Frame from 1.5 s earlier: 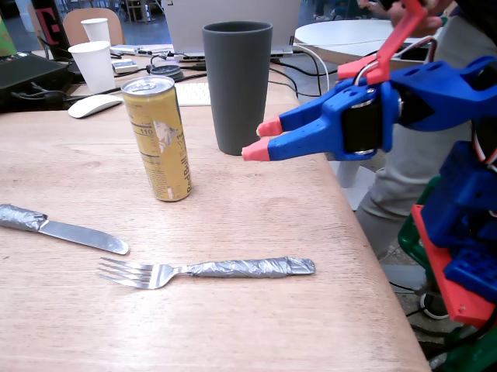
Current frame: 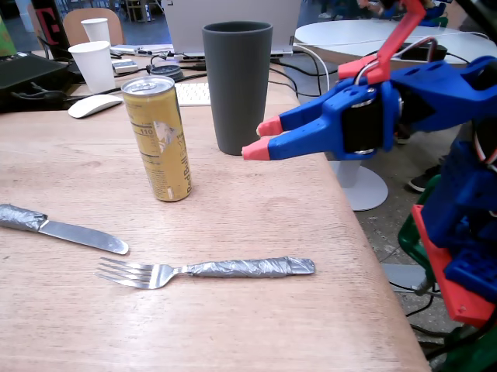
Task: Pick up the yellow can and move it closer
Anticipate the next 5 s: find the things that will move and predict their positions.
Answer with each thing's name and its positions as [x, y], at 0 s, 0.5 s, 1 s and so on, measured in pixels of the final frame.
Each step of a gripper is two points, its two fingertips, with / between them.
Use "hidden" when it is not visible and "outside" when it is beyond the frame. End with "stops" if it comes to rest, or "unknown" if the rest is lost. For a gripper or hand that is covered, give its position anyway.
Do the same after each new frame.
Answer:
yellow Red Bull can: [159, 139] [159, 139] [159, 139] [159, 139] [159, 139] [155, 140] [143, 142] [124, 145] [121, 144] [115, 145] [127, 134]
gripper: [251, 149]/[256, 145] [251, 150]/[256, 146] [232, 164]/[237, 160] [202, 155]/[209, 152] [203, 162]/[226, 152] [177, 135]/[204, 130] [136, 147]/[165, 139] [109, 142]/[141, 135] [84, 137]/[104, 134] [92, 142]/[112, 138] [81, 101]/[103, 101]

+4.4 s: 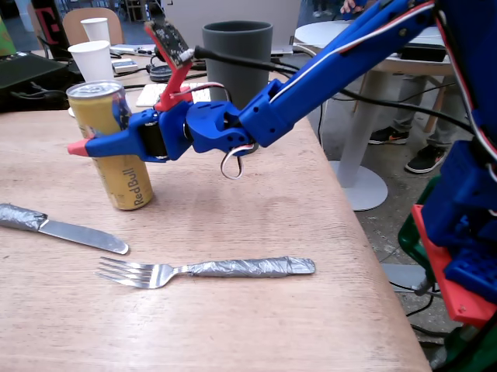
yellow Red Bull can: [112, 145] [126, 139] [138, 117] [176, 111] [215, 118] [252, 126] [274, 136] [284, 170] [288, 177] [284, 171] [284, 171]
gripper: [88, 142]/[108, 138] [87, 116]/[108, 114] [101, 95]/[122, 94] [141, 96]/[158, 95] [167, 96]/[181, 94] [215, 110]/[224, 107] [241, 133]/[248, 128] [252, 162]/[260, 154] [259, 176]/[266, 167] [254, 166]/[261, 158] [253, 167]/[261, 158]

